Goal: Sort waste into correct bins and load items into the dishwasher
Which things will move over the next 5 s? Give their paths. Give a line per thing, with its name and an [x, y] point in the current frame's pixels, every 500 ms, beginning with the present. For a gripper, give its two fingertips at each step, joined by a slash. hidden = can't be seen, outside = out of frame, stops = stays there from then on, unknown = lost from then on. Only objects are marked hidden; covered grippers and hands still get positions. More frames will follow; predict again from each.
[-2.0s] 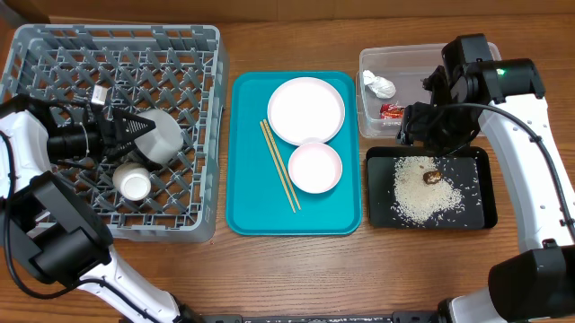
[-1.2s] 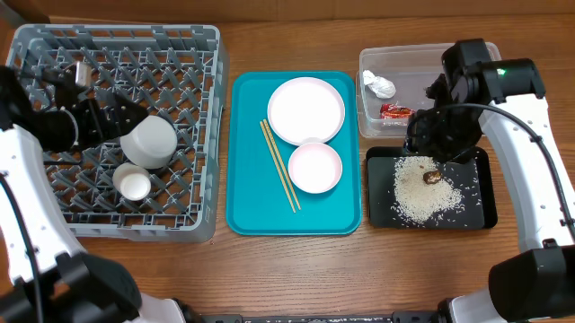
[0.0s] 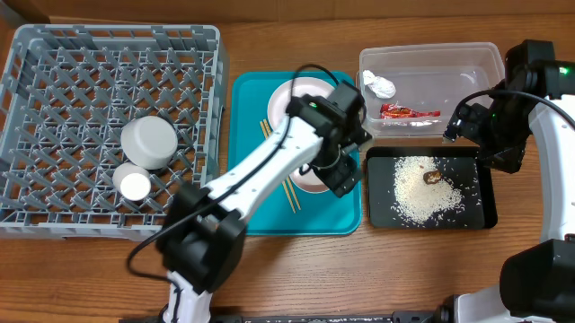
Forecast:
pink bowl: [314, 168] [314, 168] [307, 125] [241, 69] [199, 56] [180, 60] [167, 71] [159, 81] stops
wooden chopstick: [282, 164] [282, 164] [247, 171] [240, 172] stops
wooden chopstick: [278, 167] [278, 167] [243, 171] [236, 172] stops
robot's left gripper: [322, 165]/[349, 190] [324, 192]/[327, 196] [329, 144]/[329, 144] [254, 69]/[254, 69] [201, 51]/[201, 51] [183, 55]/[183, 55] [155, 75]/[155, 63] [122, 100]/[130, 80] [85, 98]/[118, 71] [139, 116]/[186, 96] [190, 164]/[244, 156]

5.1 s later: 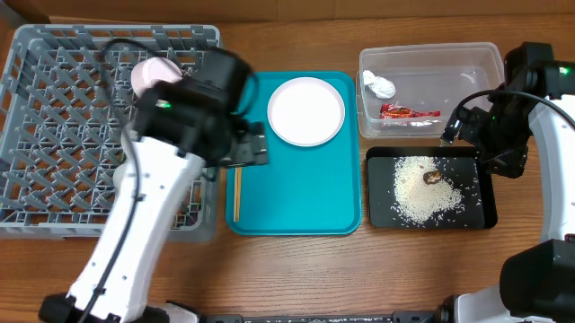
wooden chopstick: [240, 172] [240, 172] [240, 172] [240, 172] [240, 172] [240, 172] [240, 172] [240, 172] [241, 172] [247, 171] [258, 168]
robot's left gripper: [202, 158]/[256, 152] [231, 164]/[276, 160] [236, 177]/[277, 178] [241, 178]/[281, 179] [242, 178]/[282, 180] [239, 179]/[279, 181] [239, 180]/[279, 182] [240, 181]/[278, 181] [242, 182]/[271, 181] [249, 181]/[273, 180] [261, 181]/[268, 180]

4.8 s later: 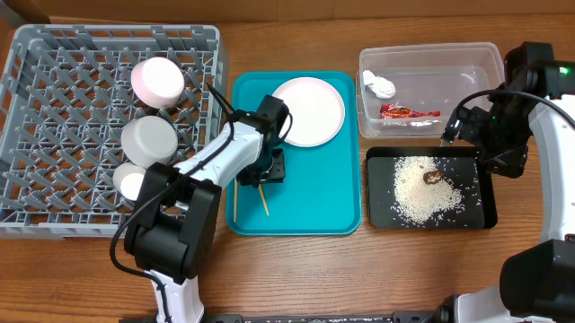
wooden chopstick: [254, 169] [263, 167] [245, 148] hidden hidden hidden [199, 135] stops
wooden chopstick: [236, 172] [236, 172] [236, 172] [236, 172] [236, 172] [236, 172] [236, 172] [236, 172] [244, 171] [248, 162] [217, 129]
robot's left gripper: [256, 181]/[272, 180] [264, 181]/[264, 181] [254, 172]/[254, 172] [203, 137]/[203, 137] [186, 141]/[207, 140] [219, 141]/[241, 139] [240, 167]/[265, 166] [234, 175]/[260, 173] [243, 178]/[250, 178] [248, 177]/[248, 177] [224, 115]/[225, 115]

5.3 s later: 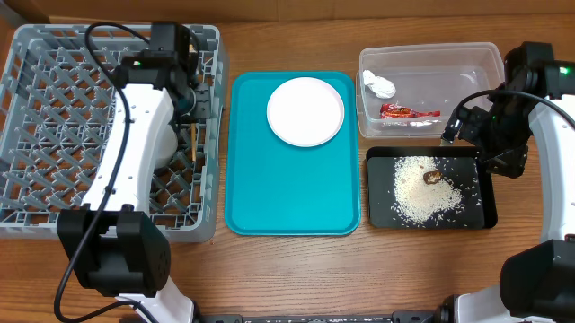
wooden chopstick: [193, 106] [199, 124] [196, 135] [196, 135] [196, 135] [196, 135] hidden hidden [196, 135] stops
pale pink plate: [305, 111] [305, 111] [305, 111] [305, 111] [295, 122] [275, 136] [265, 118] [261, 82] [224, 72] [209, 81] [204, 96]
robot's left gripper: [193, 113]/[193, 113] [182, 116]/[204, 115] [221, 107]/[250, 110] [297, 118]/[324, 135] [293, 157]/[306, 166] [299, 161]/[300, 161] [304, 145]/[304, 145] [291, 88]/[291, 88] [236, 65]/[236, 65] [218, 72]/[218, 72] [188, 90]/[209, 72]

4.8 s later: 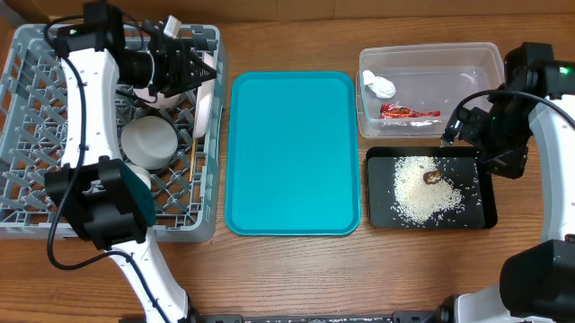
robot's left gripper: [201, 82]/[215, 73] [168, 100]/[194, 81] [169, 120]/[216, 112] [169, 140]/[218, 133] [153, 171]/[205, 164] [142, 197]/[197, 191] stops
robot's right gripper: [442, 146]/[487, 169] [437, 133]/[480, 156] [372, 117]/[414, 124] [380, 129]/[425, 135] [404, 145]/[453, 146] [415, 176]/[466, 174] [415, 176]/[465, 175] [415, 173]/[465, 171] [412, 176]/[459, 167] [410, 183]/[455, 176] [411, 184]/[455, 180]

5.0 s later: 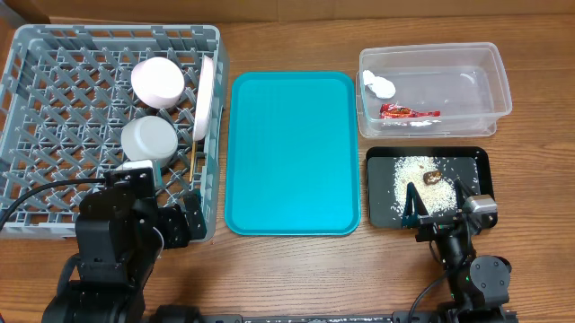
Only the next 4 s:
robot's left gripper: [143, 199]/[198, 193] [143, 199]/[198, 193] [143, 200]/[198, 194] [151, 192]/[201, 188] [156, 180]/[205, 181] [160, 187]/[206, 185] stops

